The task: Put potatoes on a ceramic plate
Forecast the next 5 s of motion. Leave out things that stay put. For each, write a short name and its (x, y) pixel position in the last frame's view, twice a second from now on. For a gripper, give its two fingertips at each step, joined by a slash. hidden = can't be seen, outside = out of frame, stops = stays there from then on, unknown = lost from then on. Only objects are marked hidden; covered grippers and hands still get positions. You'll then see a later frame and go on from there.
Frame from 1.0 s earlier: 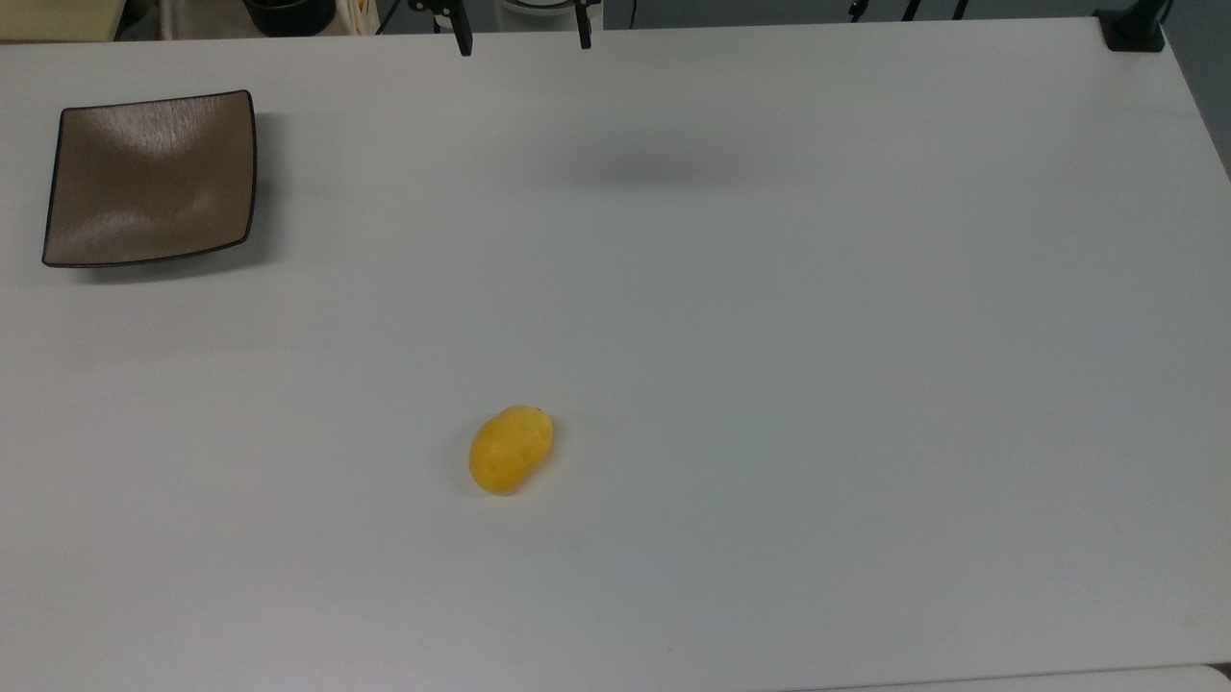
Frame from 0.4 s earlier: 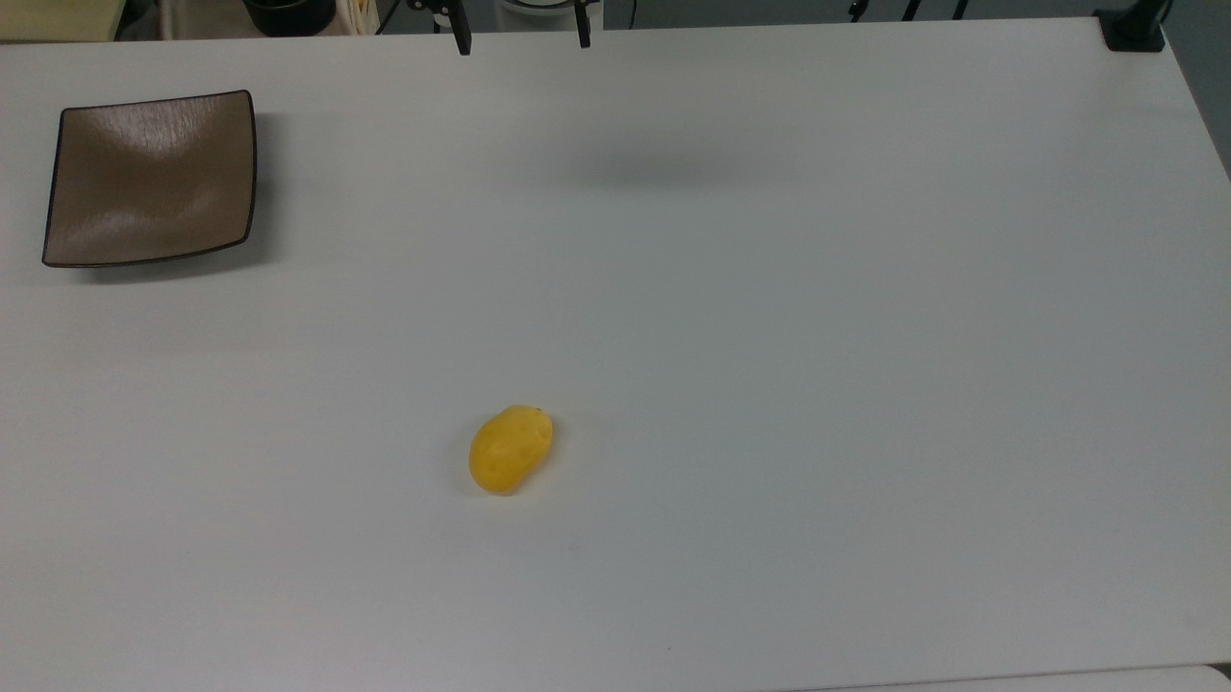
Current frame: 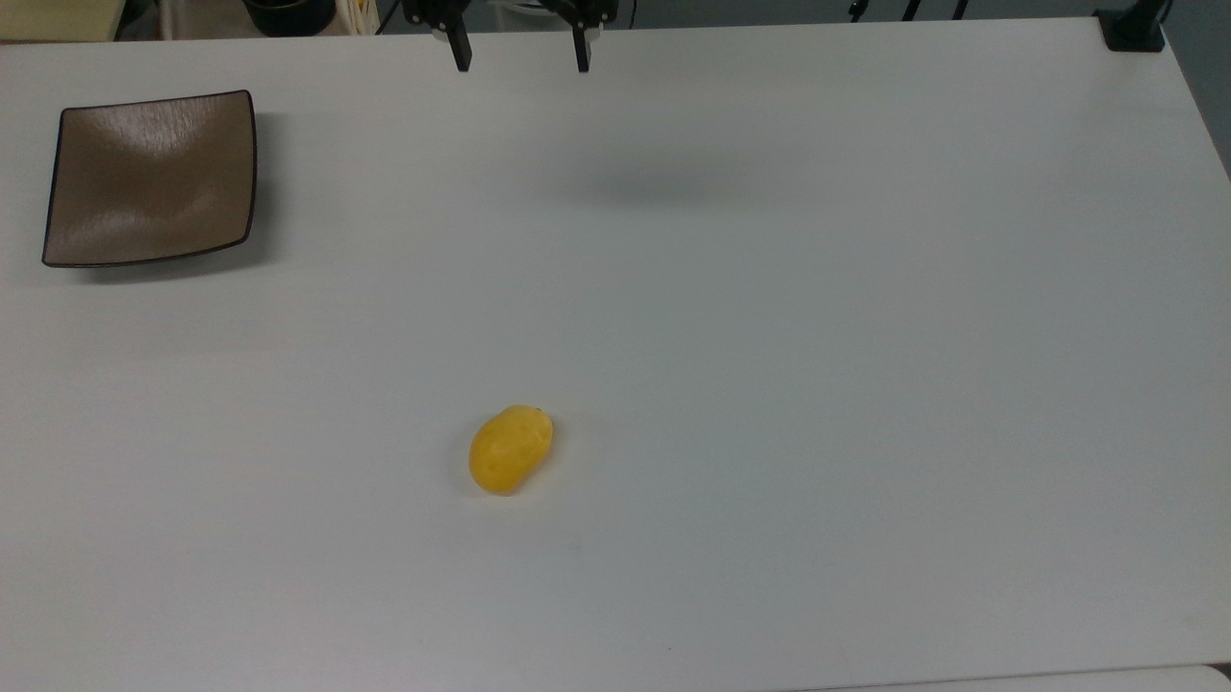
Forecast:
yellow potato: (512, 450) (512, 450) (512, 450) (512, 450) (512, 450) (512, 450) (507, 451) (500, 450) (476, 392) (422, 210) (308, 77)
gripper: (470, 58)/(579, 57) (484, 153)/(587, 169) (500, 264)/(592, 301) (478, 353)/(567, 392) (463, 412)/(549, 450) (457, 435)/(540, 471) (466, 442)/(542, 475) (480, 450)/(534, 473) (460, 408)/(520, 434) (414, 192)/(480, 215) (276, 76)/(347, 73)

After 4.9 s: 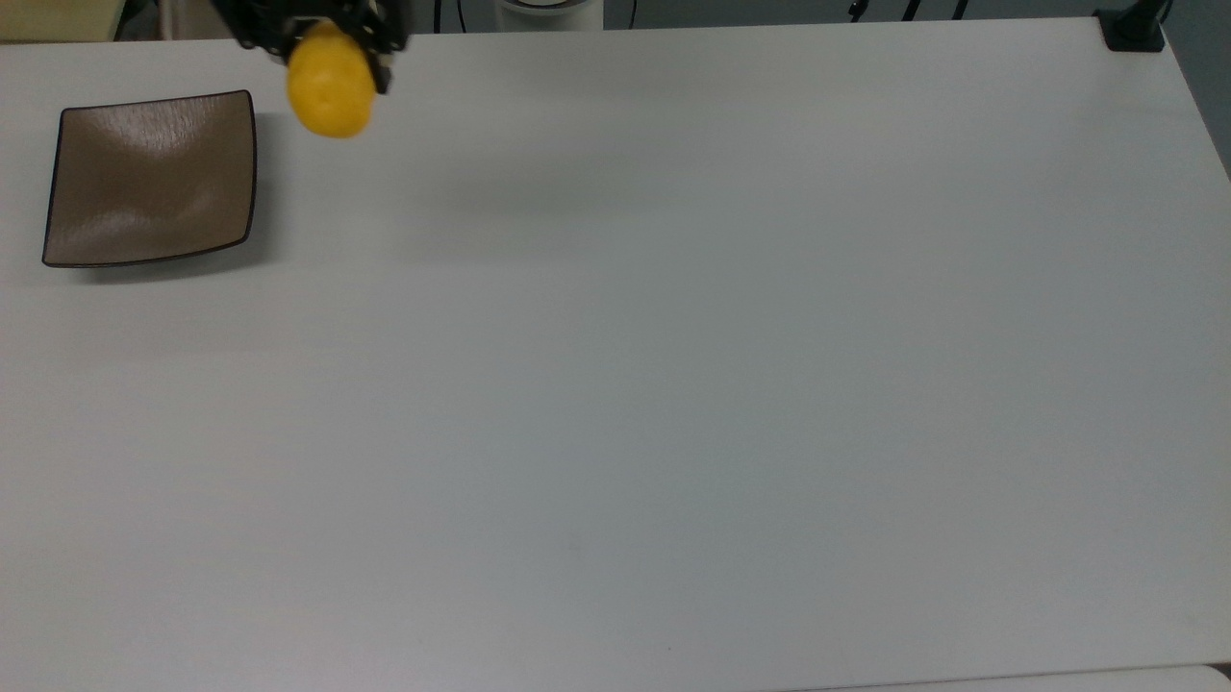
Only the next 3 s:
yellow potato: (329, 79) (212, 67) (180, 157) (183, 165) (159, 169) (170, 164) (171, 162)
gripper: (304, 79)/(375, 80) (190, 80)/(257, 68) (154, 167)/(217, 159) (157, 175)/(214, 164) (130, 169)/(212, 155) (132, 74)/(233, 63) outside

